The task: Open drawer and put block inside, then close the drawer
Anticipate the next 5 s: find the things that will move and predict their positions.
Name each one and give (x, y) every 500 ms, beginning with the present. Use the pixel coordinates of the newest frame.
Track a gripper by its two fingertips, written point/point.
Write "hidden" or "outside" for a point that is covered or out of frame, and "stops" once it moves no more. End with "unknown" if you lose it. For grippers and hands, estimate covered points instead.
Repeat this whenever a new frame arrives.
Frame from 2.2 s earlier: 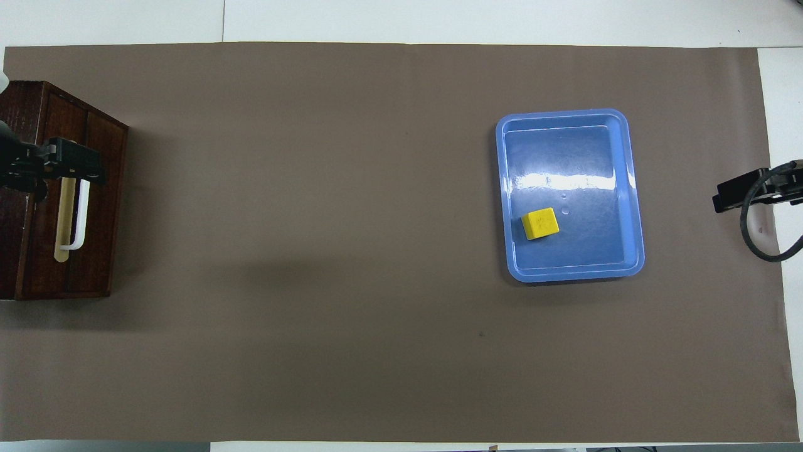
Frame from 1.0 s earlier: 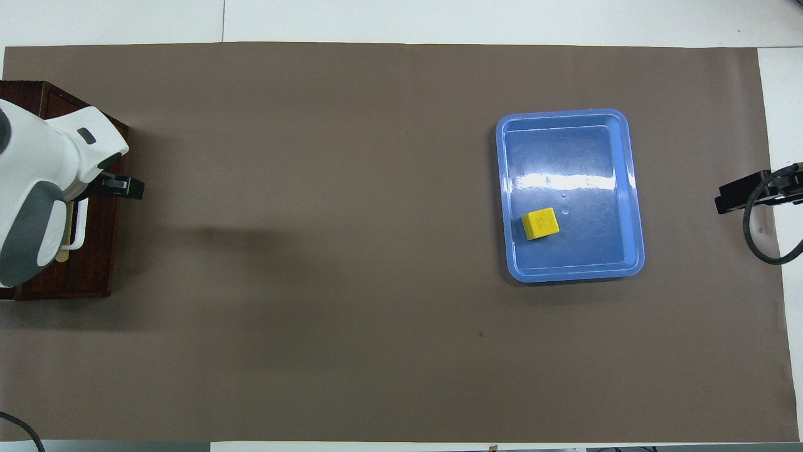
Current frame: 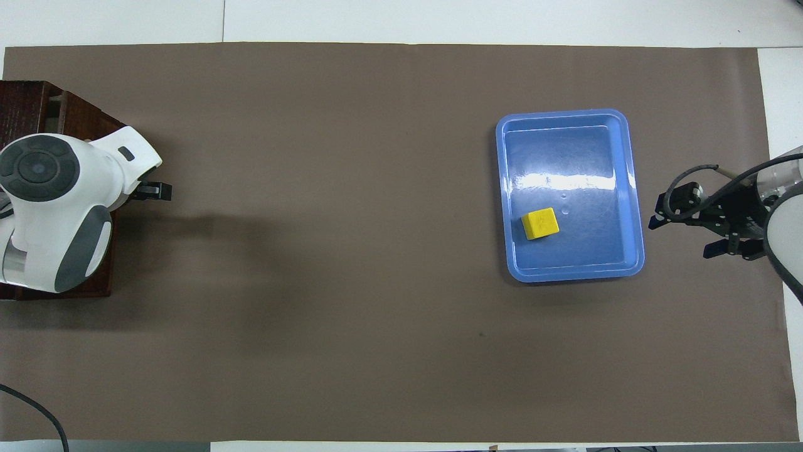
yellow block: (541, 223) (541, 223) (541, 223) (541, 223) (541, 223) (541, 223) (541, 223) (540, 222) (537, 208) (500, 189) (401, 191)
wooden drawer with white handle: (45, 195) (86, 193) (97, 193) stops
robot's left gripper: (152, 192)/(96, 187) (220, 191)/(167, 190) (223, 188)/(168, 191) (215, 159)/(163, 195) (213, 152)/(198, 212) (221, 155)/(217, 216) (217, 153)/(221, 214) (220, 158)/(223, 218) (219, 162)/(223, 222) (219, 165)/(224, 224) (247, 174)/(259, 231)
robot's right gripper: (704, 250)/(653, 224) (639, 248)/(603, 213) (606, 245)/(583, 205) (577, 246)/(559, 205) (560, 240)/(542, 198) (559, 240)/(542, 199) (555, 242)/(538, 200) (546, 234)/(536, 210) (550, 219)/(539, 195) (508, 197)/(499, 168) (399, 210)/(393, 177)

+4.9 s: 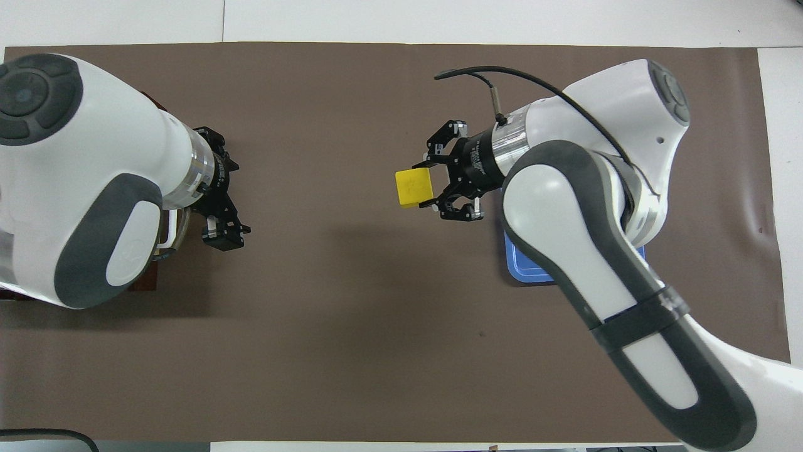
yellow block: (414, 187) (348, 210) (356, 205) (359, 202) (360, 202) (347, 202) (254, 194) (90, 180) (96, 201) (107, 214) (104, 215)
robot's left gripper: (230, 170)/(241, 228) (312, 193)/(327, 248) (332, 185)/(349, 239) (336, 184)/(352, 233) (343, 188)/(351, 221) (348, 194)/(355, 226) (242, 173)/(247, 209) (72, 164)/(74, 200) (82, 185)/(83, 217) (93, 192)/(94, 233) (151, 163)/(146, 218)
robot's right gripper: (421, 203)/(414, 171) (357, 225)/(353, 193) (362, 221)/(359, 189) (362, 220)/(360, 188) (365, 220)/(362, 187) (367, 225)/(364, 177) (368, 226)/(365, 170) (368, 225)/(366, 168) (408, 203)/(408, 147) (484, 193)/(470, 137) (572, 198)/(532, 154)

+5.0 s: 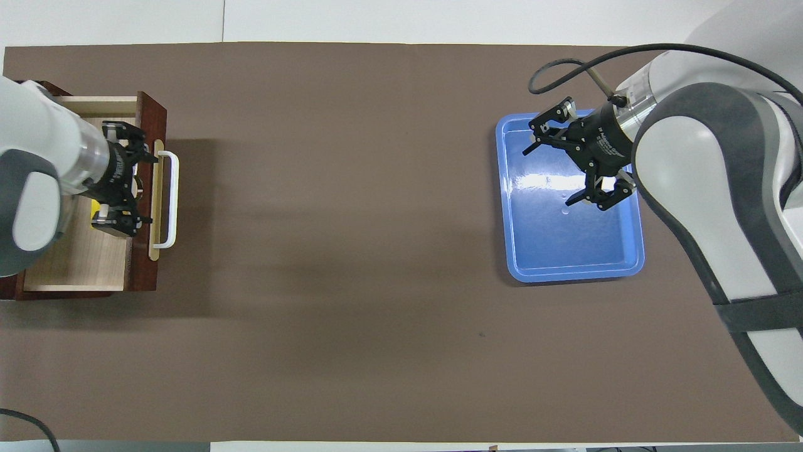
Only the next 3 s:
wooden drawer with white handle: (97, 193) (91, 193) (51, 194) (35, 195) stops
robot's left gripper: (145, 161)/(139, 217) (147, 172)/(145, 223) (81, 173)/(78, 224) (58, 171)/(52, 224) (81, 193)/(35, 244) (101, 215)/(35, 241) (107, 207)/(40, 219)
robot's right gripper: (567, 198)/(528, 152) (672, 187)/(613, 171) (752, 174)/(688, 181) (786, 206)/(717, 214) (765, 208)/(700, 214) (771, 211)/(705, 216) (779, 209)/(711, 215)

